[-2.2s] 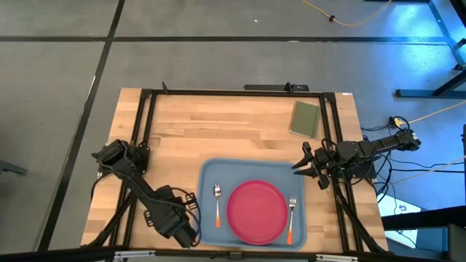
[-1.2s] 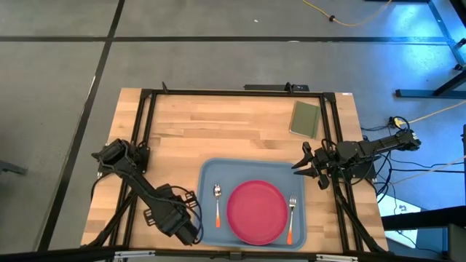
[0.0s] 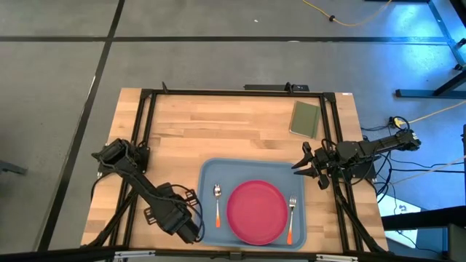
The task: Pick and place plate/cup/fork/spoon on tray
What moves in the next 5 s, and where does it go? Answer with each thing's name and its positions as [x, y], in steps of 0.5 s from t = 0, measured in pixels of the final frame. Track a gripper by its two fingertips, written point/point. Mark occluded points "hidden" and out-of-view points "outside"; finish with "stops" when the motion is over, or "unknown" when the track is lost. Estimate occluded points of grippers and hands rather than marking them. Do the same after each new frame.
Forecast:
dark red cup: hidden hidden [181, 184] [203, 169] [215, 166] stops
robot's left gripper: [172, 203]/[172, 203] [175, 200]/[175, 200] [193, 176]/[193, 176] [214, 161]/[214, 161] [225, 162]/[225, 162] [226, 164]/[226, 164] [226, 167]/[227, 166] [228, 167]/[231, 166] [227, 163]/[231, 162] [236, 141]/[241, 143] [237, 151]/[241, 154]

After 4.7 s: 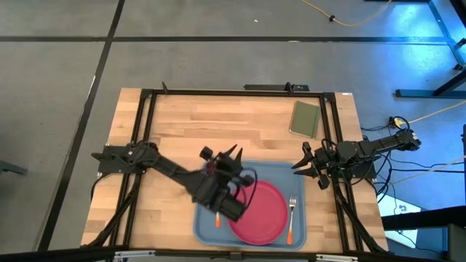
robot's left gripper: [237, 144]/[242, 147] [235, 159]/[239, 162] [230, 181]/[231, 184] [218, 202]/[218, 206] [215, 204]/[215, 209] [214, 196]/[214, 201] [211, 185]/[210, 190] [214, 167]/[213, 172] [212, 172]/[211, 176] [207, 168]/[205, 172] [195, 167]/[194, 171]
robot's right gripper: [294, 173]/[292, 169] [294, 173]/[292, 169] [294, 173]/[292, 169] [294, 173]/[292, 169] [294, 174]/[292, 169] [292, 168]/[291, 163] [292, 166]/[290, 162] [291, 164]/[290, 160] [291, 158]/[290, 154] [291, 158]/[290, 154] [294, 155]/[294, 150]

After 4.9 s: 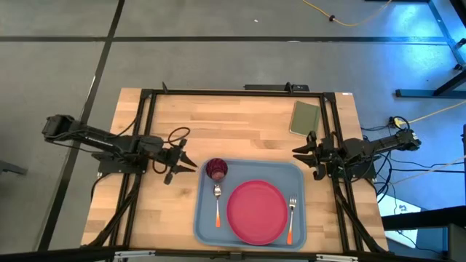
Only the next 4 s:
robot's left gripper: [198, 168]/[197, 171] [190, 165]/[189, 169] [186, 162]/[185, 166] [185, 159]/[184, 163] stops
robot's right gripper: [293, 156]/[292, 151] [294, 152]/[294, 147] [294, 149]/[294, 144] [294, 156]/[294, 150] [291, 160]/[291, 155] [296, 175]/[294, 170] stops

